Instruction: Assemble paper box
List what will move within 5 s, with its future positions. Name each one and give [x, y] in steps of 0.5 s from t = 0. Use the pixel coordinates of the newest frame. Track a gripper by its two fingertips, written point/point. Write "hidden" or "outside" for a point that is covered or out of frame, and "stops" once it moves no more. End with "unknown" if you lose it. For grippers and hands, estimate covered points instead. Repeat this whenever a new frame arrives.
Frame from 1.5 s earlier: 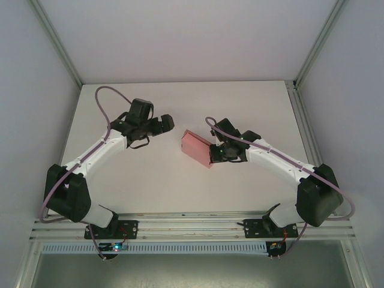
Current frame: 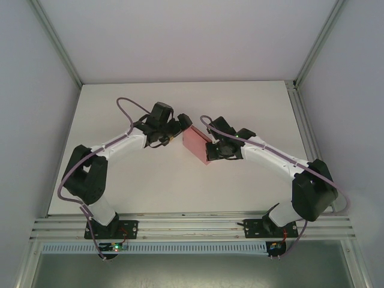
pink paper box: [197, 145] [199, 143] [197, 143] [199, 143] [200, 143] [202, 143] [202, 142] [202, 141] stops
robot's left gripper: [175, 134]/[190, 122] [180, 137]/[194, 124] [182, 128]/[197, 116] [186, 131]/[196, 123] [189, 131]/[197, 124] [190, 130]/[197, 124] [191, 130]/[198, 124] [194, 128]/[196, 126] [195, 126]/[196, 125] [186, 120]/[203, 113] [111, 137]/[130, 124]
robot's right gripper: [210, 153]/[210, 153] [209, 152]/[209, 152] [208, 151]/[209, 151] [208, 151]/[208, 151] [207, 154]/[212, 153] [207, 145]/[220, 144] [212, 144]/[220, 145] [209, 147]/[214, 148] [208, 146]/[213, 148] [200, 127]/[216, 126] [195, 146]/[209, 137]

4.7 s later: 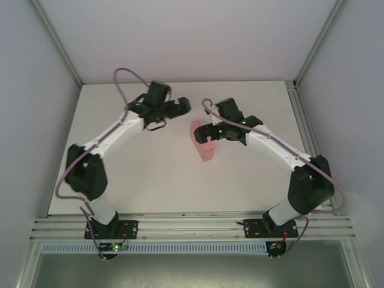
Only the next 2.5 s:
pink paper box: [202, 140] [204, 137] [201, 146] [197, 154] [196, 158] [196, 158]
robot's left gripper: [167, 112]/[186, 105] [102, 145]/[122, 131] [99, 146]/[119, 133] [103, 144]/[124, 133] [102, 140]/[123, 134] [110, 142]/[131, 139]
robot's right gripper: [196, 134]/[215, 128] [201, 139]/[206, 135] [201, 150]/[204, 140] [187, 160]/[198, 138] [247, 130]/[267, 130] [245, 139]/[265, 137]

